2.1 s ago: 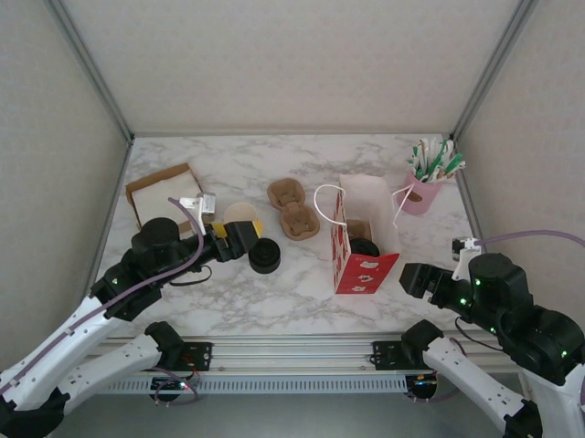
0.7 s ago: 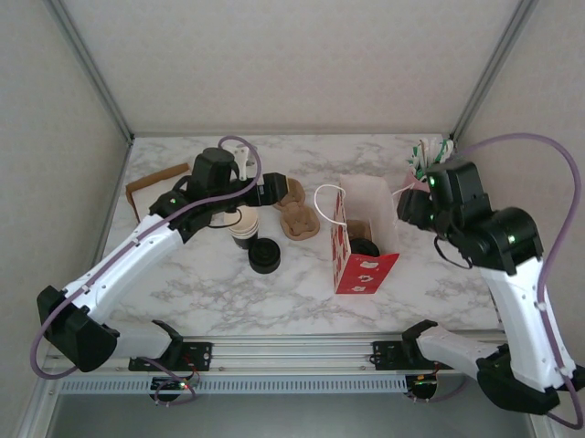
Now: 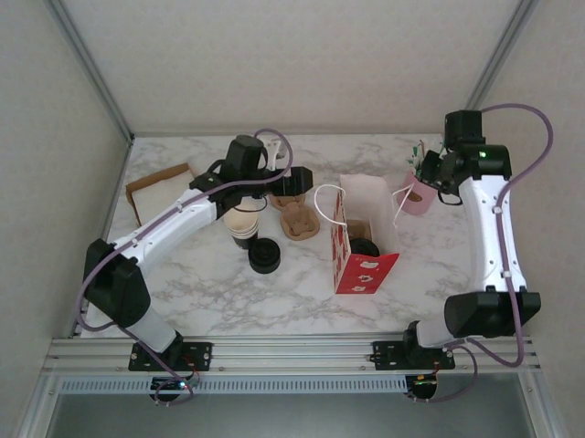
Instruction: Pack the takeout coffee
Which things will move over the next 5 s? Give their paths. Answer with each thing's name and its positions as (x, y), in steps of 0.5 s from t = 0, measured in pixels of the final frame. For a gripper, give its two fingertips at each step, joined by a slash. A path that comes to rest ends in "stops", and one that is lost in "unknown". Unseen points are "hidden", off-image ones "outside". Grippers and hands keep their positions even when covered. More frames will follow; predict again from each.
white wrapped straw: hidden hidden hidden hidden (428, 174) (433, 172) (432, 168) (406, 167) hidden hidden hidden
robot's left gripper: (287, 180)/(311, 179) (293, 171)/(317, 169) (293, 171)/(316, 169) (293, 171)/(317, 169) (291, 167)/(315, 166) (286, 165)/(309, 164) (283, 164)/(306, 164) (281, 168)/(304, 168) (280, 171)/(303, 171) (281, 172)/(304, 171) (275, 171)/(300, 170)
robot's right gripper: (428, 177)/(436, 181) (425, 178)/(432, 181) (423, 178)/(431, 182) (427, 174)/(428, 174) (435, 171)/(435, 171) (447, 159)/(447, 159) (456, 155)/(457, 155) (427, 171)/(428, 171) (403, 194)/(404, 194) (382, 203)/(382, 203) (364, 203)/(374, 205)

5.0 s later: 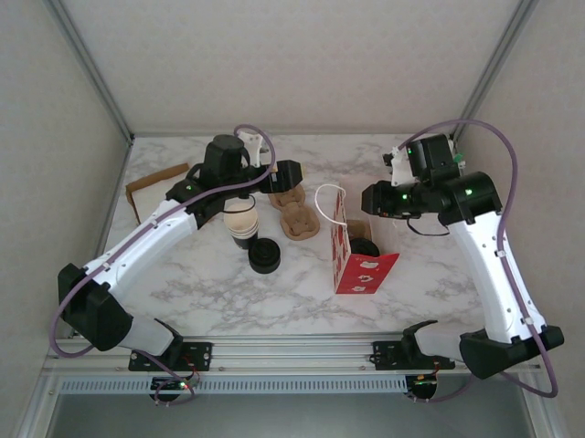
white paper napkin: (169, 203) (169, 203) (169, 203) (169, 203) (169, 203) (170, 200) (171, 198) (171, 197) (171, 196) (170, 194) (168, 185)
robot's left gripper: (275, 171)/(300, 170) (241, 171)/(269, 165) (180, 184)/(208, 168) (158, 205)/(181, 190) (159, 206)/(178, 193) (161, 207)/(176, 197) (162, 205)/(172, 199) (163, 204)/(171, 199) (163, 200)/(167, 197) (161, 194)/(164, 193) (157, 180)/(157, 180)
robot's right gripper: (364, 204)/(375, 205) (339, 201)/(360, 199) (268, 210)/(295, 199) (250, 206)/(282, 192) (249, 212)/(281, 198) (251, 216)/(282, 201) stops

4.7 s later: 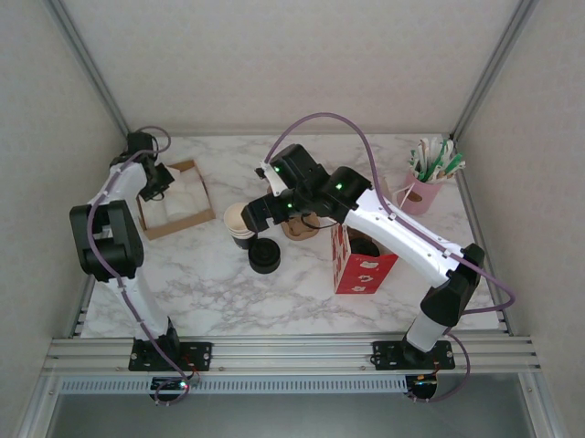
white paper napkin: (170, 193) (176, 174) (218, 133) (281, 152) (345, 171) (379, 186) (375, 195) (381, 195) (382, 194) (369, 208) (367, 208)
robot's left gripper: (160, 188)/(160, 188) (159, 164)/(159, 164) (215, 126)/(215, 126) (299, 128)/(299, 128) (369, 159)/(369, 159) (364, 178)/(364, 178) (371, 189)/(371, 189) (371, 191)/(371, 191) (380, 184)/(380, 184) (357, 200)/(357, 200) (352, 202)/(360, 198)
robot's right gripper: (250, 218)/(280, 203) (254, 213)/(286, 199) (302, 183)/(342, 174) (397, 182)/(443, 186) (433, 199)/(480, 209) (429, 203)/(477, 212) (417, 202)/(464, 209) (407, 206)/(453, 211) (404, 208)/(450, 212) (399, 211)/(444, 214) (395, 211)/(440, 214)

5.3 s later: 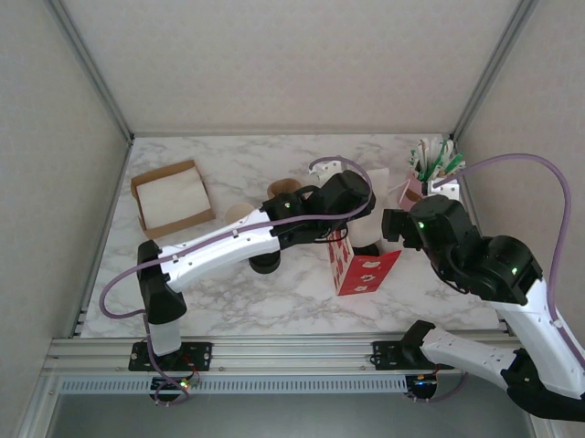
white paper napkin: (367, 209) (366, 214) (365, 218) stops
robot's left gripper: (353, 198)/(367, 192) (351, 171)/(371, 167) (361, 195)/(369, 195) (362, 196)/(375, 196) (365, 189)/(386, 191) (315, 159)/(355, 160) (183, 158)/(218, 143) (142, 199)/(171, 178) (126, 221)/(155, 202) (132, 228)/(163, 213) (144, 218)/(175, 206)
robot's right gripper: (393, 212)/(437, 214) (390, 212)/(433, 214) (391, 211)/(435, 214) (391, 212)/(435, 215) (391, 210)/(434, 213) (418, 212)/(463, 218) (420, 199)/(464, 210) (452, 204)/(486, 229) (438, 219)/(465, 242) (425, 217)/(452, 236) (405, 214)/(434, 226)

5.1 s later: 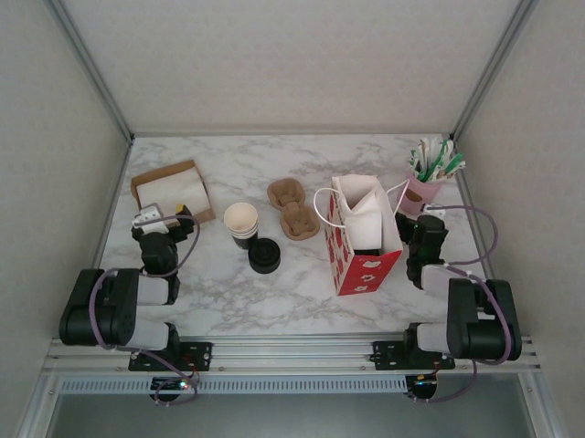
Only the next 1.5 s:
robot's right gripper: (402, 214)/(431, 225) (392, 211)/(422, 218) (383, 214)/(413, 217) (381, 213)/(411, 215)

